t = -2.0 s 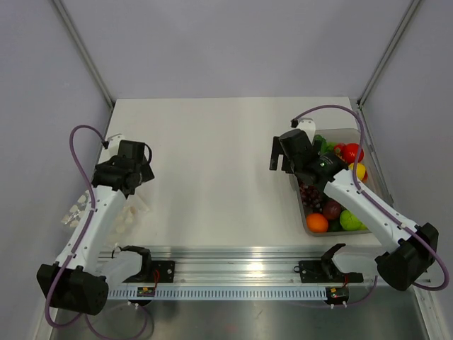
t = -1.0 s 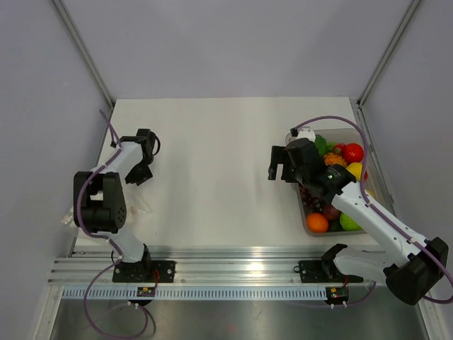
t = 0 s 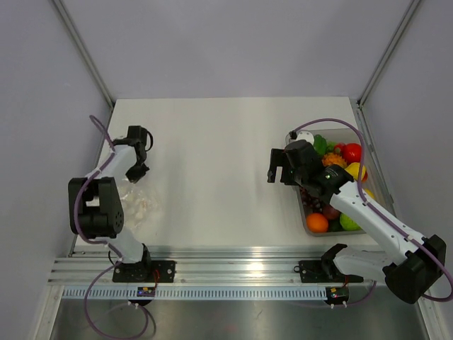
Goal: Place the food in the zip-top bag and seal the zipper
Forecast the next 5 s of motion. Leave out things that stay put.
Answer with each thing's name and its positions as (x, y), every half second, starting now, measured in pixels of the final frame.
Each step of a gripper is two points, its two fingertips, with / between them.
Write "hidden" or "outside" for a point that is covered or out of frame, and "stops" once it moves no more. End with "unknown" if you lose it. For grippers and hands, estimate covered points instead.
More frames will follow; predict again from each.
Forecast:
clear polka-dot zip-top bag: (127, 202) (173, 188) (190, 185) (194, 186) (197, 185) (197, 185) (197, 185) (204, 182) (216, 178) (221, 178) (219, 176)
robot's left gripper: (135, 182)/(135, 182) (189, 169)/(189, 169) (205, 169)/(205, 169) (206, 169)/(206, 169) (207, 171)/(207, 171) (206, 172)/(206, 172) (206, 173)/(206, 173) (194, 173)/(210, 173) (199, 172)/(211, 173) (207, 172)/(218, 172) (212, 172)/(215, 172)
robot's right gripper: (269, 173)/(294, 175) (272, 175)/(297, 177) (243, 176)/(265, 179) (217, 170)/(231, 173) (211, 170)/(222, 173) (210, 170)/(225, 174) (212, 171)/(221, 174) (223, 176)/(223, 176) (220, 168)/(220, 168) stops

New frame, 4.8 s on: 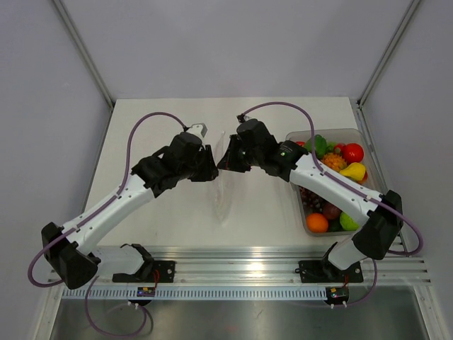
clear polka-dot zip-top bag: (224, 178) (208, 171) (212, 177) (219, 177) (218, 174) (216, 170) (216, 168) (220, 166) (222, 165) (229, 164) (240, 161)
green bell pepper: (316, 146) (316, 146) (316, 146) (316, 146) (315, 146) (314, 147) (314, 149) (313, 149) (313, 150) (320, 147) (296, 140)
robot's left gripper: (211, 172)/(218, 172) (206, 166)/(206, 166) (204, 165)/(204, 165) (221, 171)/(221, 171) (226, 165)/(226, 165) (226, 165)/(226, 165) (225, 164)/(225, 164) (231, 158)/(231, 158) (234, 159)/(234, 159) (240, 156)/(240, 156) (248, 155)/(248, 155)
robot's right gripper: (219, 166)/(219, 166) (228, 166)/(228, 166) (246, 171)/(246, 171) (253, 169)/(253, 169) (254, 166)/(270, 167) (310, 154)/(331, 165) (314, 137)/(333, 150) (308, 138)/(325, 150) (307, 143)/(322, 153) (314, 140)/(330, 150) (298, 133)/(315, 142)

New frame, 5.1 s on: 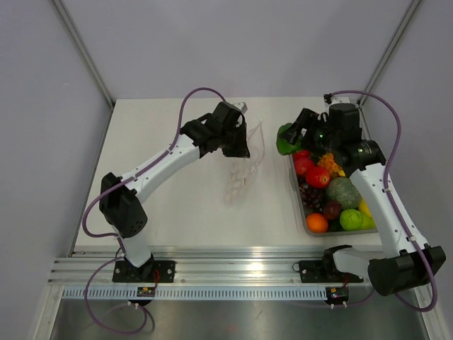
clear polka-dot zip-top bag: (243, 161) (242, 164) (240, 168) (237, 173) (238, 175) (240, 174) (256, 173) (258, 171) (240, 166) (237, 169) (234, 169)
green bell pepper: (289, 139) (274, 147) (263, 153) (265, 154) (265, 152) (260, 157) (251, 183) (255, 180) (228, 173) (226, 177) (225, 178)
robot's left gripper: (249, 155)/(249, 155) (251, 157)/(251, 157) (251, 158)/(251, 158) (262, 153)/(262, 153) (261, 155)/(261, 155) (260, 153)/(260, 153) (259, 151)/(259, 151) (257, 153)/(257, 153) (238, 147)/(238, 147) (238, 153)/(238, 153) (240, 153)/(240, 153)
robot's right gripper: (283, 135)/(300, 142) (252, 143)/(268, 149) (255, 148)/(272, 155) (255, 150)/(272, 157) (256, 147)/(273, 156) (255, 146)/(275, 155) (260, 148)/(275, 155) (272, 153)/(274, 153) (270, 158)/(270, 158) (264, 152)/(279, 156) (306, 148)/(328, 159)

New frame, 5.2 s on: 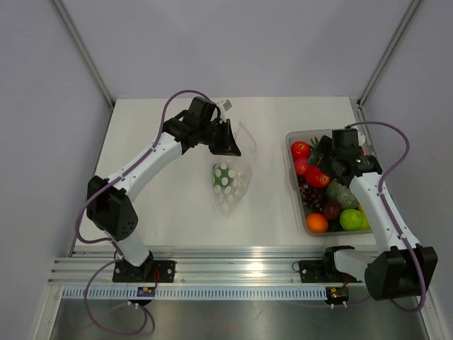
clear polka-dot zip-top bag: (234, 169) (236, 170) (236, 171) (237, 171) (238, 171) (239, 174) (239, 177) (239, 178) (241, 176) (244, 174) (252, 169)
green bell pepper: (225, 178) (226, 178) (226, 178) (226, 178) (228, 178) (231, 179) (226, 181) (224, 182) (229, 181) (235, 181) (245, 179)
red tomato: (318, 176) (319, 175) (321, 174) (323, 172) (299, 151) (258, 152) (258, 159) (258, 159) (250, 167) (248, 171) (255, 167)
robot's left gripper: (240, 154)/(240, 154) (244, 157)/(244, 157) (245, 158)/(245, 158) (246, 159)/(246, 159) (247, 159)/(247, 159) (247, 158)/(247, 158) (247, 159)/(247, 159) (247, 160)/(247, 160) (249, 158)/(249, 158) (249, 157)/(249, 157) (247, 153)/(247, 153)
robot's right gripper: (310, 163)/(332, 175) (310, 169)/(330, 181) (310, 168)/(328, 178) (316, 164)/(336, 176) (299, 138)/(319, 148) (247, 142)/(268, 147) (246, 149)/(267, 155) (246, 151)/(268, 157) (250, 149)/(272, 155) (261, 148)/(283, 154) (270, 158)/(270, 158)

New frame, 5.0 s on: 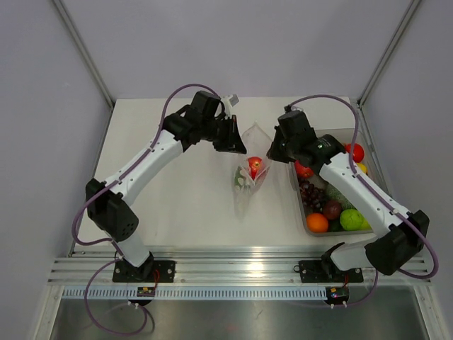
clear polka-dot zip-top bag: (252, 169) (254, 159) (254, 160) (253, 174) (258, 174) (252, 168) (239, 174) (239, 174) (240, 174) (239, 173) (234, 172)
green bell pepper: (245, 178) (253, 171) (254, 172) (248, 189) (257, 191) (245, 188) (227, 193) (228, 194) (230, 194) (226, 192) (226, 189)
red tomato: (256, 167) (255, 156) (252, 153) (253, 168) (259, 169) (247, 168) (226, 173) (226, 172) (228, 174) (226, 173) (226, 170)
robot's left gripper: (246, 151)/(246, 151) (242, 159)/(242, 159) (242, 145)/(242, 145) (248, 156)/(248, 156) (248, 171)/(248, 171) (251, 153)/(251, 153) (245, 160)/(245, 160) (242, 161)/(246, 161) (247, 166)/(248, 166) (239, 162)/(239, 162) (240, 159)/(240, 159)
robot's right gripper: (269, 154)/(269, 154) (262, 161)/(262, 161) (265, 149)/(265, 149) (267, 157)/(267, 157) (267, 171)/(267, 171) (268, 158)/(268, 158) (265, 167)/(268, 167) (267, 168)/(267, 168) (264, 166)/(264, 166) (267, 170)/(269, 170) (276, 161)/(297, 165)

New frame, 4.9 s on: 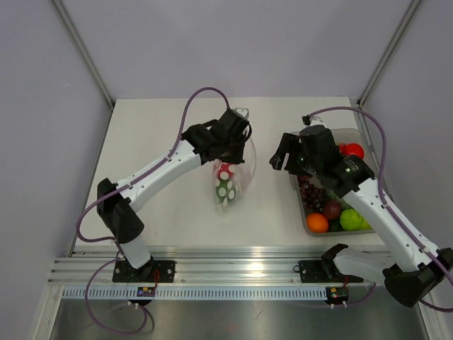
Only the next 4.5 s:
clear polka-dot zip-top bag: (234, 172) (236, 171) (239, 169) (238, 169) (238, 169) (240, 170) (244, 171) (256, 181) (253, 179) (256, 177)
green bell pepper: (226, 189) (227, 188) (229, 187) (228, 188) (228, 188) (229, 188) (231, 190) (252, 199) (245, 194) (244, 193)
red tomato: (226, 171) (226, 169) (229, 169) (229, 169) (230, 169) (232, 169) (236, 171) (258, 179) (251, 176) (252, 175)
yellow pear: hidden hidden (354, 171) (354, 173) (354, 166) (330, 153) (270, 150) (260, 154) (269, 164) (262, 182)
robot's left gripper: (240, 159)/(240, 159) (241, 157)/(241, 157) (244, 159)/(244, 159) (246, 161)/(246, 161) (246, 161)/(246, 161) (247, 162)/(247, 162) (251, 163)/(251, 163) (253, 162)/(253, 162) stops
robot's right gripper: (271, 161)/(291, 165) (326, 162)/(346, 173) (353, 160)/(370, 178) (349, 166)/(362, 184) (356, 163)/(365, 175) (329, 141)/(341, 151) (267, 148)/(280, 151) (255, 154)/(268, 157) (262, 162)/(279, 165) (270, 158)/(289, 162)

